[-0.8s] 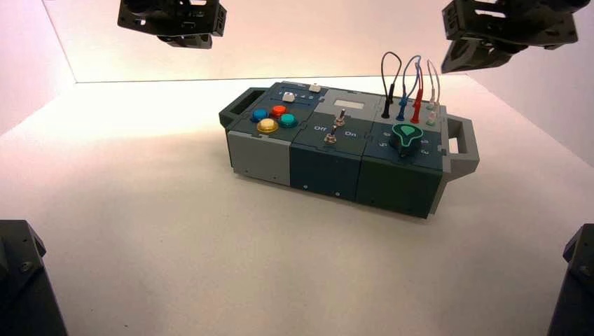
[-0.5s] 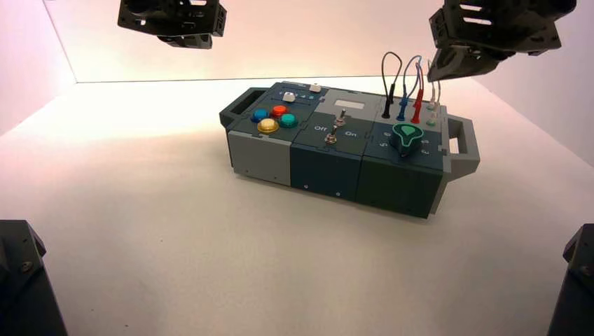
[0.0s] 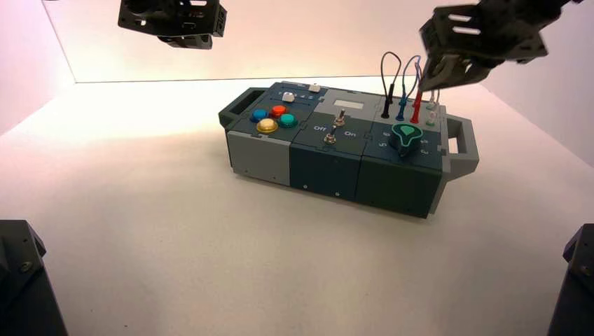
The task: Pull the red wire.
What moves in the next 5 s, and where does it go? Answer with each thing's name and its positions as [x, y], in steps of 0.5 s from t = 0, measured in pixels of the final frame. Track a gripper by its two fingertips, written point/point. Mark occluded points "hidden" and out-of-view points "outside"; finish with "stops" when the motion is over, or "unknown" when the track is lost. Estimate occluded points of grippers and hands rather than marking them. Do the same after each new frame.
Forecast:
red wire with plugs: [418, 97] [418, 97] [418, 97] [418, 97] [418, 97] [418, 97] [419, 91] [421, 86] [422, 81] [423, 88] [424, 94]
robot's right gripper: [425, 82]/[436, 83] [411, 101]/[432, 102] [411, 101]/[434, 101] [417, 92]/[442, 92] [413, 98]/[447, 98] [411, 97]/[444, 97] [422, 99]/[427, 99] [425, 89]/[427, 89] [427, 74]/[430, 74] [410, 70]/[447, 69] [413, 64]/[452, 64]

